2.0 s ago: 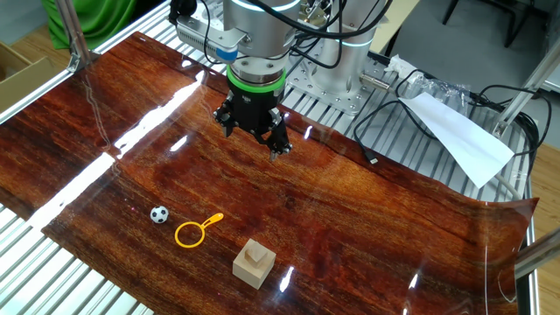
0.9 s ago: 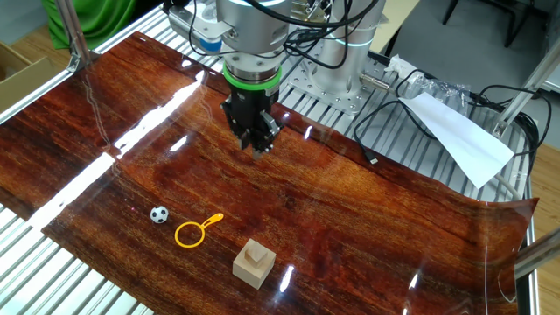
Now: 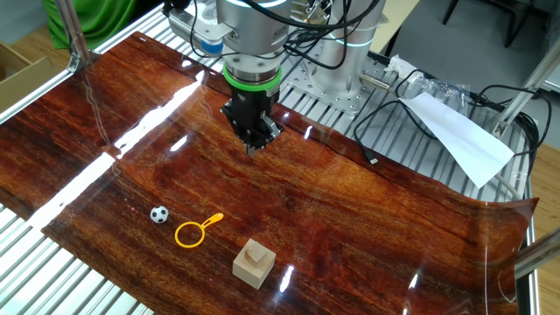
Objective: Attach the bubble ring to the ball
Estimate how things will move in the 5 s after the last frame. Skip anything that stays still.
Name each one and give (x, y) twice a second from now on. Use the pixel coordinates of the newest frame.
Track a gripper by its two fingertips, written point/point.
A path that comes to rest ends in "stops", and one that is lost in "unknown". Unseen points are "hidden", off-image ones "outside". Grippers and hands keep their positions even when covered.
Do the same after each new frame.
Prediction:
gripper: (252, 153)/(252, 153) (252, 155)/(252, 155) (248, 164)/(248, 164) (243, 173)/(243, 173) (239, 179)/(239, 179) (232, 185)/(232, 185) (223, 194)/(223, 194) (217, 201)/(217, 201) stops

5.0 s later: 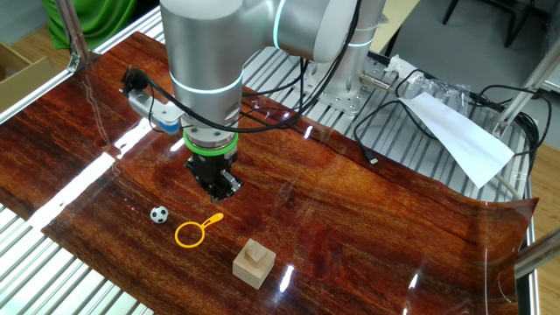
gripper: (215, 201)/(215, 201) (215, 201)/(215, 201) (215, 202)/(215, 202) (216, 201)/(216, 201) (215, 201)/(215, 201) (216, 201)/(216, 201) (216, 201)/(216, 201) (215, 201)/(215, 201) (214, 202)/(214, 202) (211, 207)/(211, 207) (214, 219)/(207, 213)

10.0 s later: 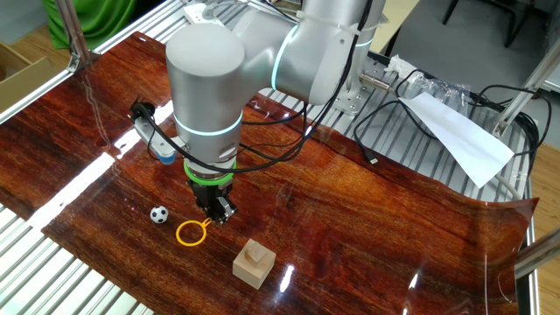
yellow bubble ring: (199, 228) (199, 226) (199, 222) (199, 219) (198, 218) (193, 217) (189, 216) (184, 218) (175, 219) (166, 221) (155, 223)
gripper: (215, 221)/(212, 218) (214, 218)/(211, 215) (214, 214)/(210, 210) (214, 211)/(211, 208) (213, 210)/(210, 206) (207, 209)/(203, 205) (205, 208)/(201, 205) (197, 209)/(193, 205) (189, 210)/(185, 207) (180, 211)/(176, 208) (169, 212)/(164, 209)

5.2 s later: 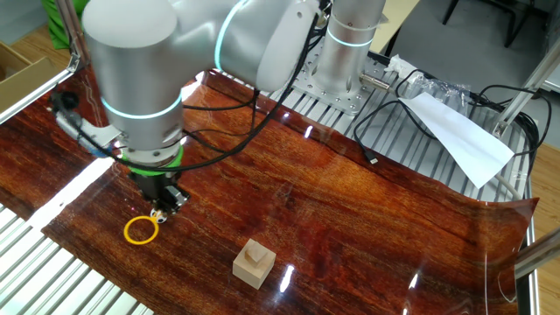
yellow bubble ring: (150, 224) (148, 225) (148, 226) (148, 226) (148, 226) (148, 226) (148, 225) (148, 225) (151, 221) (157, 212) (160, 207)
gripper: (166, 212)/(162, 209) (163, 214)/(159, 211) (163, 214)/(158, 211) (163, 214)/(159, 211) (163, 214)/(159, 210) (163, 214)/(158, 211) (163, 214)/(158, 211) (163, 214)/(159, 210) (164, 206)/(160, 203) (169, 202)/(165, 198) (176, 197)/(172, 194)

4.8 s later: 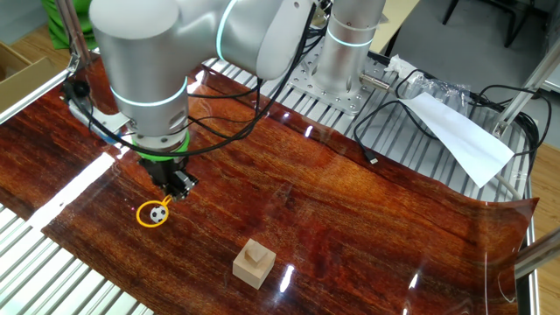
gripper: (176, 197)/(172, 194) (176, 196)/(172, 193) (178, 197)/(174, 194) (178, 199)/(174, 196) (178, 202)/(174, 198) (178, 202)/(174, 199) (176, 203)/(172, 200) (175, 204)/(171, 201) (175, 206)/(171, 202) stops

